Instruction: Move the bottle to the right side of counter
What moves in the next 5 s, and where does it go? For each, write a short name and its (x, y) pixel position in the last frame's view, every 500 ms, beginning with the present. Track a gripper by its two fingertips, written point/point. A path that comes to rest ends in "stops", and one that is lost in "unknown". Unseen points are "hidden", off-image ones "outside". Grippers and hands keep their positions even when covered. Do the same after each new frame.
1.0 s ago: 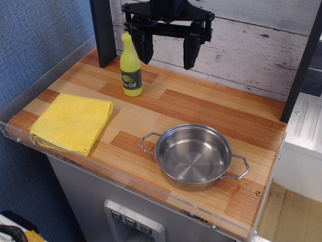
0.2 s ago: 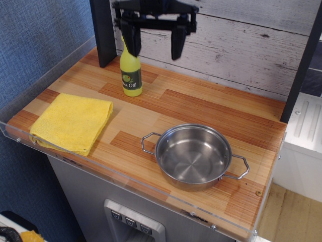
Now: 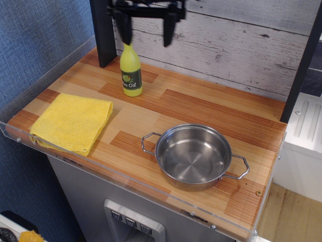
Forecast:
yellow-green olive oil bottle: (131, 69) (131, 69) (131, 69) (131, 69) (130, 69) (139, 65) (182, 57) (233, 64) (250, 88) (245, 93) (242, 96)
black robot gripper: (128, 44)/(167, 46) (116, 40)/(153, 41) (108, 40)/(143, 40) (111, 45)/(142, 45) (119, 49)/(134, 49) (127, 45)/(143, 45) (168, 34)/(186, 34) (221, 41)/(240, 41) (241, 66)/(260, 68) (235, 72)/(255, 74) (229, 77)/(253, 80)

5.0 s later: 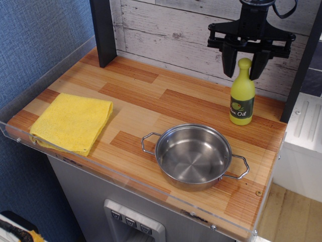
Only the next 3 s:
black robot gripper: (229, 77)/(253, 80) (223, 70)/(264, 73) (217, 42)/(261, 42) (163, 37)/(205, 36) (109, 31)/(149, 30) (60, 78)/(99, 73) (31, 106)/(68, 99)

